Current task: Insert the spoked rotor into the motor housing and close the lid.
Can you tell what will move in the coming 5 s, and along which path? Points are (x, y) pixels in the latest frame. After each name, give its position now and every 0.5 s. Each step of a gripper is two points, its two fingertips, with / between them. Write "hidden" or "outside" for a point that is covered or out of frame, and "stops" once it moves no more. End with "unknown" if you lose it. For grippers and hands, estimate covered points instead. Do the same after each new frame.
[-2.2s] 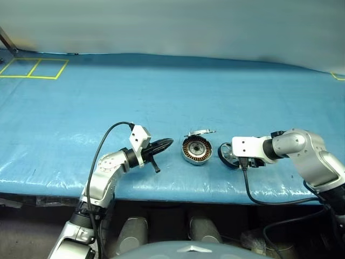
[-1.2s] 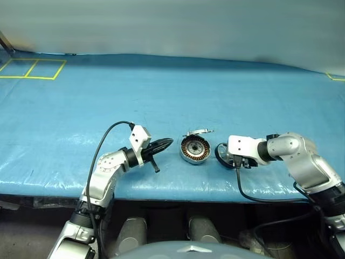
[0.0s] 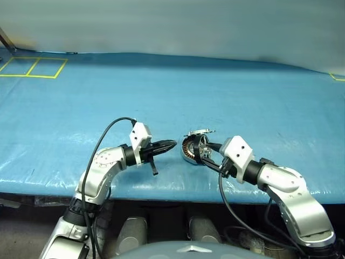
spoked rotor: (202, 148) (201, 144) (200, 143) (201, 146) (197, 147) (198, 147) (196, 147) (195, 147) stops
right gripper: (202, 158)/(206, 144) (201, 152)/(205, 138) (201, 152)/(204, 137) (203, 154)/(205, 138) (198, 159)/(204, 137) (196, 153)/(203, 141) (188, 145)/(194, 138) (180, 137)/(184, 135) (180, 137)/(184, 135) (185, 141)/(188, 139) (189, 144)/(192, 141)

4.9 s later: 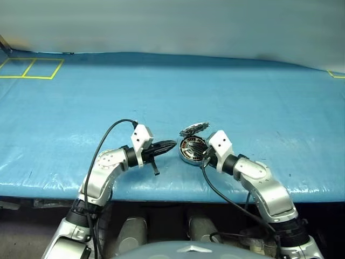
round motor housing with lid: (194, 145) (195, 146) (197, 146) (197, 147) (199, 149) (202, 150) (199, 150) (198, 150) (198, 149) (197, 149) (195, 149)
left gripper: (177, 143)/(176, 141) (175, 137)/(174, 135) (179, 123)/(178, 121) (206, 122)/(205, 120) (209, 145)/(208, 143) (210, 158)/(209, 156) (214, 149)/(213, 146) (181, 156)/(180, 154) (170, 160)/(169, 158) (170, 157)/(169, 155) (171, 156)/(170, 154)
right gripper: (188, 144)/(191, 142) (189, 142)/(192, 140) (195, 139)/(198, 137) (211, 160)/(214, 157) (218, 162)/(222, 160) (220, 157)/(224, 155) (213, 151)/(217, 149) (197, 145)/(210, 136) (190, 149)/(206, 135) (188, 149)/(202, 137) (186, 148)/(199, 138)

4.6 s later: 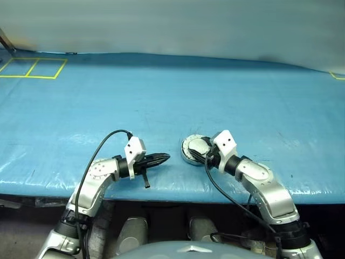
round motor housing with lid: (197, 149) (194, 149) (190, 147) (188, 147) (186, 149) (187, 153) (187, 158) stops
left gripper: (170, 156)/(169, 154) (171, 156)/(170, 154) (171, 156)/(170, 154) (169, 155)/(168, 153) (169, 155)/(168, 153) (173, 156)/(172, 154) (176, 156)/(175, 154) (178, 157)/(177, 154) stops
right gripper: (188, 149)/(201, 138) (185, 148)/(198, 138) (181, 146)/(195, 137) (178, 146)/(192, 137) (176, 148)/(190, 138) (177, 153)/(190, 142) (177, 158)/(191, 146) (183, 154)/(198, 142) (191, 145)/(211, 134) (200, 147)/(215, 144) (196, 162)/(199, 168)

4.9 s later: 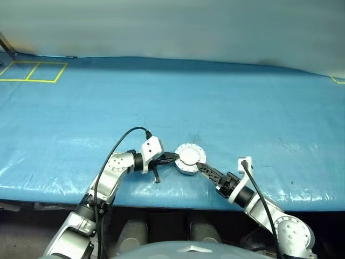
round motor housing with lid: (190, 159) (188, 157) (185, 156) (183, 154) (180, 152) (177, 145) (173, 127) (166, 122) (164, 126) (162, 129) (159, 130)
left gripper: (180, 157)/(178, 155) (177, 156)/(176, 154) (174, 154)/(173, 152) (172, 154)/(171, 151) (170, 153)/(169, 151) (165, 145)/(163, 142) (159, 138)/(154, 134) (160, 134)/(152, 131) (168, 122)/(162, 128) (166, 119)/(162, 128) (161, 119)/(159, 129)
right gripper: (197, 163)/(199, 168) (195, 159)/(197, 166) (193, 156)/(195, 164) (191, 153)/(192, 161) (189, 149)/(190, 158) (187, 140)/(187, 150) (184, 124)/(184, 133) (179, 118)/(180, 128) (176, 121)/(177, 130) (173, 123)/(175, 132) (170, 123)/(172, 133)

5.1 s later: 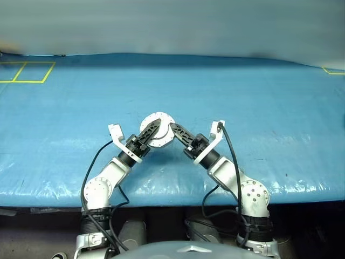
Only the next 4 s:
round motor housing with lid: (158, 130) (169, 138) (147, 121) (126, 117) (114, 119) stops
left gripper: (160, 119)/(158, 129) (169, 128)/(165, 137) (146, 113)/(145, 122) (126, 108)/(125, 117) (115, 110)/(112, 119) (96, 110)/(83, 117) (136, 115)/(117, 113) (142, 132)/(122, 132) (143, 131)/(123, 131)
right gripper: (170, 123)/(172, 133) (173, 117)/(176, 131) (172, 116)/(176, 128) (178, 125)/(189, 130) (183, 130)/(197, 134) (184, 132)/(200, 135) (200, 135)/(220, 134) (209, 150)/(229, 152) (210, 144)/(231, 146)

